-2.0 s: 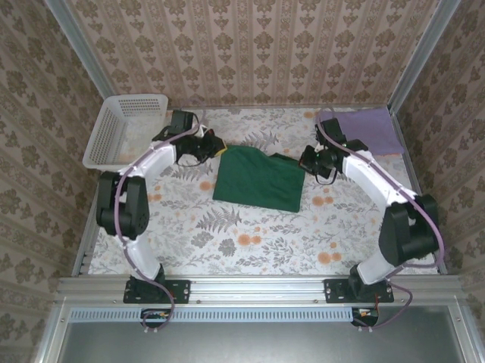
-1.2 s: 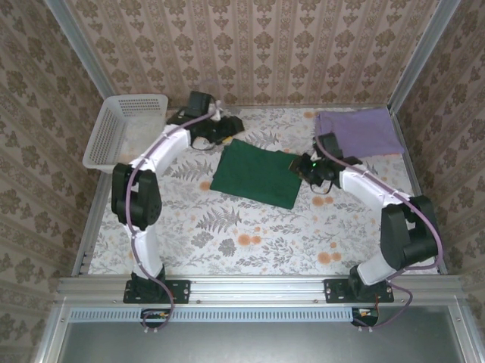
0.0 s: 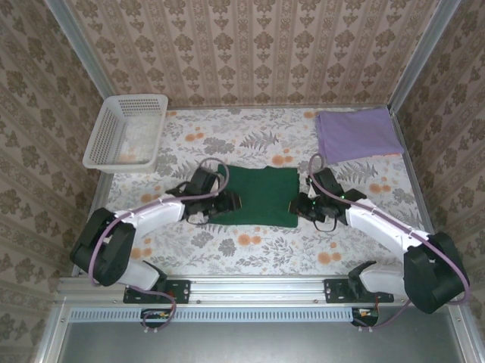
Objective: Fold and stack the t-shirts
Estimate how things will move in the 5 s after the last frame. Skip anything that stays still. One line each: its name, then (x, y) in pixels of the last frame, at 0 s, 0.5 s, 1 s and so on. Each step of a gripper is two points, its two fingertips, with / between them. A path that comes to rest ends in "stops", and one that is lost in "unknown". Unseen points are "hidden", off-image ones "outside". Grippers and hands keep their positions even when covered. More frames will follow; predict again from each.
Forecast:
green t-shirt: (254, 195) (254, 196) (253, 196) (253, 195) (253, 195) (253, 195) (260, 186) (283, 164) (307, 148) (320, 141) (331, 136)
robot's left gripper: (226, 209)/(238, 205) (227, 164)/(234, 161) (217, 168)/(222, 165) (200, 161)/(223, 153) (185, 193)/(211, 189) (175, 193)/(201, 187) stops
robot's right gripper: (291, 210)/(296, 212) (283, 175)/(287, 176) (291, 173)/(296, 176) (297, 174)/(314, 182) (289, 188)/(306, 194) (289, 189)/(296, 191) (291, 174)/(292, 174) (307, 139)/(308, 139) (322, 122)/(323, 122) (333, 114)/(335, 114) (341, 100)/(342, 100)

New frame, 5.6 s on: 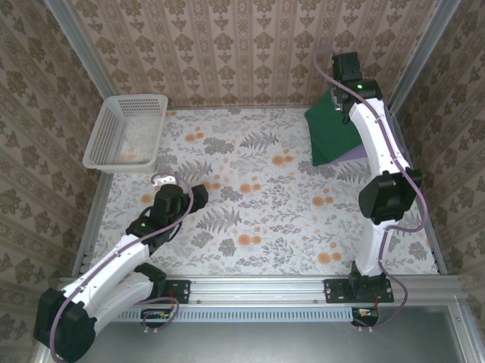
green t-shirt: (344, 129) (347, 130) (351, 132) stops
robot's left gripper: (175, 196)/(200, 188) (175, 197)/(200, 189) (176, 198)/(201, 190) (178, 198)/(203, 191) (177, 195)/(202, 188) (175, 174)/(202, 167) (151, 147)/(180, 139) (138, 185)/(165, 178) (133, 180)/(159, 174) (150, 178)/(176, 178) (146, 170)/(172, 169)
robot's right gripper: (353, 96)/(354, 95) (363, 98)/(364, 98) (378, 103)/(381, 103) (377, 100)/(404, 101) (322, 94)/(351, 94) (335, 115)/(370, 113) (332, 175)/(360, 180) (331, 173)/(359, 175) (327, 170)/(354, 171) (325, 171)/(352, 172) (327, 163)/(354, 164)

